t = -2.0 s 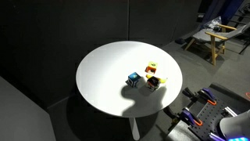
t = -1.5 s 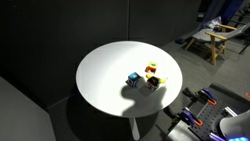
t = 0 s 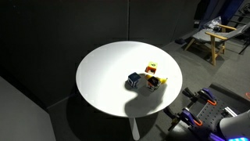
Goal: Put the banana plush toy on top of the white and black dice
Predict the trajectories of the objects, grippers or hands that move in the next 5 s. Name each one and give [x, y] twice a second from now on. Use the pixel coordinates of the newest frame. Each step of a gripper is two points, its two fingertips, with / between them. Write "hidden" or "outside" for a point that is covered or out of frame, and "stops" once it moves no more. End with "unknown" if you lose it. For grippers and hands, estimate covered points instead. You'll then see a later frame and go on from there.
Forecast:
gripper: [201, 20]/[196, 28] [192, 27]/[189, 34] [189, 31]/[188, 38] [188, 33]/[189, 39] [188, 34]/[188, 40] [179, 38]/[178, 45] [174, 48]/[174, 53] [172, 55]/[171, 61] [168, 61]/[167, 68] [168, 61]/[166, 68] [168, 66]/[166, 73]

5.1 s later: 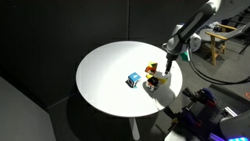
white and black dice: [153, 83] [153, 83] [153, 83] [153, 83] [152, 83] [152, 83] [152, 84] [152, 84] [151, 84] [149, 85] [148, 86]
gripper: [167, 68]/[166, 74] [163, 71]/[163, 77] [161, 73]/[161, 80] [160, 74]/[159, 81] [159, 74]/[158, 81] [159, 74]/[158, 81] [159, 74]/[158, 81] [159, 74]/[158, 81] [158, 74]/[157, 81] [157, 75]/[156, 82] [156, 75]/[155, 83]

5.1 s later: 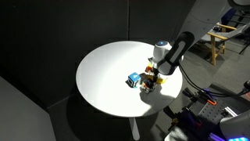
yellow banana plush toy: [157, 80] [157, 80] [157, 80] [157, 80] [157, 80] [157, 79] [158, 78] [159, 77] [161, 74] [163, 72] [165, 72]
gripper: [156, 75]/[155, 83] [156, 75]/[155, 83] [158, 75]/[156, 83] [158, 75]/[157, 82] [158, 77]/[157, 83] [158, 78]/[157, 81] [159, 77]/[158, 80] [161, 77]/[159, 80] [161, 73]/[159, 75] [164, 72]/[161, 73] [165, 71]/[161, 72]

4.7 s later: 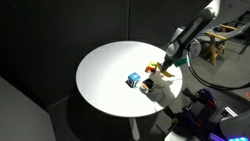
yellow banana plush toy: [165, 72] [165, 72] [166, 73] [167, 75] [168, 77] [167, 80] [163, 84] [157, 85] [152, 82] stops
gripper: [165, 71]/[161, 73] [165, 71]/[161, 72] [165, 72]/[161, 73] [168, 72]/[164, 73] [170, 73]/[166, 73] [166, 79]/[162, 79] [162, 83]/[158, 84] [157, 84]/[152, 85] [152, 81]/[147, 82] stops

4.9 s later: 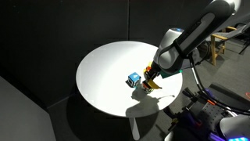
yellow banana plush toy: [152, 82] [148, 83] [145, 83] [142, 82] [142, 81] [143, 81] [145, 81] [146, 81] stops
gripper: [151, 81]/[147, 82] [150, 82]/[146, 84] [146, 84]/[141, 85] [144, 80]/[139, 81] [142, 80]/[138, 81] [143, 80]/[139, 81] [145, 79]/[140, 80] [145, 79]/[141, 80] [146, 79]/[142, 80] [147, 78]/[142, 81] [149, 76]/[140, 81]

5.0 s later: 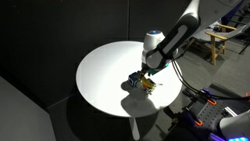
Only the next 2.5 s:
gripper: [149, 76]/[140, 81] [147, 77]/[138, 81] [148, 76]/[138, 79] [156, 73]/[146, 77] [159, 70]/[148, 75] [157, 67]/[146, 71]

